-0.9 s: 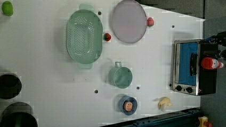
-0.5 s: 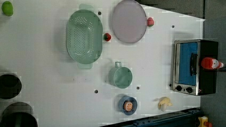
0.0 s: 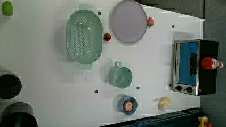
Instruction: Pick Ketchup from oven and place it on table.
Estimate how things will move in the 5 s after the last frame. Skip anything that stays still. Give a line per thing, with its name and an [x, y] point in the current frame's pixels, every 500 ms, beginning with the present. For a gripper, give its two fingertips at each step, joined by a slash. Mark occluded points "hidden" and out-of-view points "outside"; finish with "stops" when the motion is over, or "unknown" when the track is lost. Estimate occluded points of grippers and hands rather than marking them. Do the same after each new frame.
red ketchup bottle: [211, 63] [211, 63] [211, 63] [212, 65] [211, 67] [213, 67] [216, 55] [219, 42] [179, 47] [164, 54] [154, 60]
black robot gripper: outside outside [219, 59]/[218, 73] [215, 58]/[215, 74] [210, 60]/[211, 74] [214, 61]/[214, 74] [213, 51]/[218, 62] [213, 40]/[222, 51] [170, 51]/[181, 61] [155, 58]/[166, 67] [147, 61]/[156, 71]

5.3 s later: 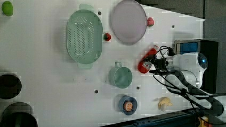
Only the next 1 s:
black robot gripper: [142, 61]/[149, 72] [161, 55]/[169, 67] [176, 50]/[184, 64]

